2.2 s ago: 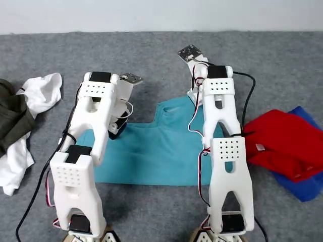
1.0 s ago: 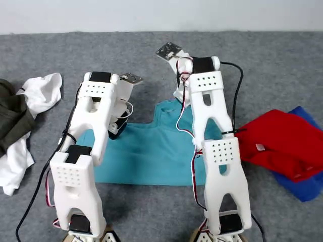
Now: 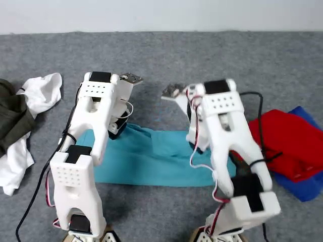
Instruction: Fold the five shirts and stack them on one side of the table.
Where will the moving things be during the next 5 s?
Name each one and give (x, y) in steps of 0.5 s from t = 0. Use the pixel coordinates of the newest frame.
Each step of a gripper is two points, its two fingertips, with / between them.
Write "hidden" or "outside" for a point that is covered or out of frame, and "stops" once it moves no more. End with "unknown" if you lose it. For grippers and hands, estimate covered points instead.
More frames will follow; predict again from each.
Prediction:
teal shirt: (146, 154) (146, 154) (145, 154) (145, 154) (145, 154) (145, 155) (160, 156) (179, 155) (189, 154) stops
left gripper: (112, 139)/(106, 135) (100, 140)/(90, 137) (89, 142)/(75, 140) (83, 148)/(66, 148) (84, 156)/(68, 154) (81, 160)/(71, 159) (112, 149)/(107, 147) (175, 150)/(172, 146) (216, 159)/(213, 155) (223, 161)/(220, 156) (206, 142)/(200, 138)
right gripper: (199, 152)/(204, 150) (202, 159)/(208, 157) (205, 164)/(211, 162) (205, 164)/(211, 162) (205, 164)/(211, 162) (205, 164)/(211, 162) (222, 163)/(229, 162) (247, 163)/(254, 162) (257, 162)/(264, 163) stops

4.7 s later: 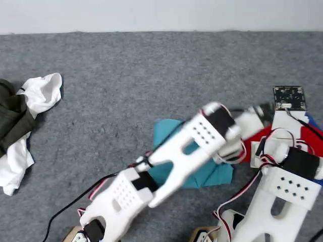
teal shirt: (191, 154) (188, 153) (187, 153) (186, 153) (192, 144) (225, 96) (277, 127) (284, 137) (286, 140) stops
left gripper: (222, 160)/(218, 155) (196, 131)/(189, 127) (174, 122)/(167, 118) (174, 122)/(167, 117) (174, 121)/(167, 117) (174, 120)/(167, 116) (164, 116)/(156, 112) (135, 104)/(127, 102) stops
right gripper: (257, 162)/(264, 163) (257, 162)/(263, 163) (217, 169)/(228, 168) (209, 172)/(217, 170) (216, 159)/(221, 157) (241, 104)/(246, 104) (293, 137)/(297, 139) (308, 158)/(311, 161) (313, 152)/(317, 157) (285, 132)/(293, 137) (264, 132)/(272, 135)

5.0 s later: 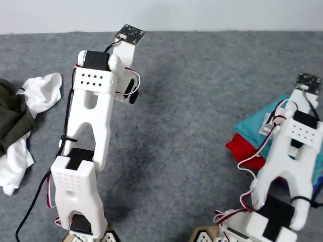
dark olive printed shirt: (11, 117) (11, 117) (11, 117) (11, 117) (11, 117) (11, 117) (13, 116) (17, 115) (43, 108) (184, 116) (179, 115)
left gripper: (132, 104)/(125, 102) (131, 114)/(124, 111) (131, 115)/(124, 112) (131, 115)/(124, 112) (109, 118)/(100, 116) (53, 124)/(40, 126) (31, 124)/(20, 126) (31, 118)/(25, 120) (105, 68)/(99, 67) (210, 68)/(205, 65) (196, 49)/(191, 46)
right gripper: (264, 132)/(272, 135) (277, 133)/(281, 136) (301, 136)/(305, 139) (315, 140)/(319, 144) outside (263, 150)/(270, 152) (259, 150)/(266, 151) (253, 150)/(260, 150) (249, 154)/(257, 154) (249, 154)/(257, 154) (257, 156)/(265, 156)

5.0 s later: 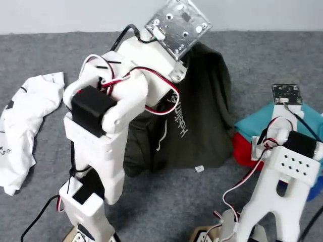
dark olive printed shirt: (179, 115) (156, 99) (154, 90) (204, 90) (155, 95) (74, 106) (66, 118) (72, 124) stops
left gripper: (196, 49)/(191, 46) (160, 16)/(154, 14) (168, 3)/(162, 1) (232, 10)/(227, 6) (124, 4)/(117, 2) (19, 18)/(17, 17) (8, 12)/(3, 12) (22, 26)/(15, 26) stops
right gripper: (257, 156)/(265, 156) (257, 156)/(265, 156) (257, 156)/(265, 156) (257, 156)/(265, 156) (257, 156)/(265, 156) (245, 159)/(253, 159) (194, 167)/(201, 164) (136, 171)/(144, 163) (98, 178)/(107, 167) (94, 175)/(99, 169) (100, 166)/(104, 161)

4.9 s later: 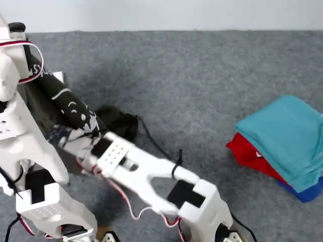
dark olive printed shirt: (72, 123) (71, 116) (108, 118) (141, 134) (142, 134) (142, 134) (142, 135) (148, 130) (154, 125) (157, 124) (165, 145)
left gripper: (22, 26)/(15, 25) (20, 26)/(14, 26) (50, 68)/(45, 68) (103, 123)/(98, 122) (106, 135)/(100, 134) (107, 137)/(101, 136) (107, 138)/(101, 136) (102, 129)/(96, 129) (96, 120)/(90, 120) (73, 73)/(62, 78) (24, 78)/(19, 84)
right gripper: (94, 169)/(98, 164) (124, 153)/(128, 149) (192, 120)/(197, 117) (214, 126)/(219, 124) (209, 127)/(218, 125) (205, 139)/(215, 136) (204, 141)/(211, 139) (214, 126)/(220, 124) (226, 108)/(231, 106) (259, 89)/(265, 86) (301, 107)/(305, 105)

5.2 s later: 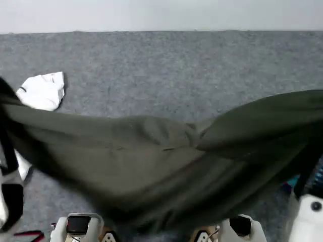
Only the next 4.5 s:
dark olive printed shirt: (169, 156) (160, 149) (162, 146) (163, 155) stops
left gripper: (3, 86)/(0, 91) (61, 82)/(53, 84) (99, 110)/(88, 112) (115, 151)/(97, 152) (118, 151)/(100, 152) (117, 142)/(102, 141) (116, 142)/(101, 141) (123, 173)/(103, 168) (127, 169)/(110, 163) (131, 164)/(116, 158)
right gripper: (319, 118)/(322, 116) (276, 90)/(282, 88) (245, 97)/(251, 95) (238, 110)/(244, 108) (234, 114)/(240, 112) (230, 116)/(236, 114) stops

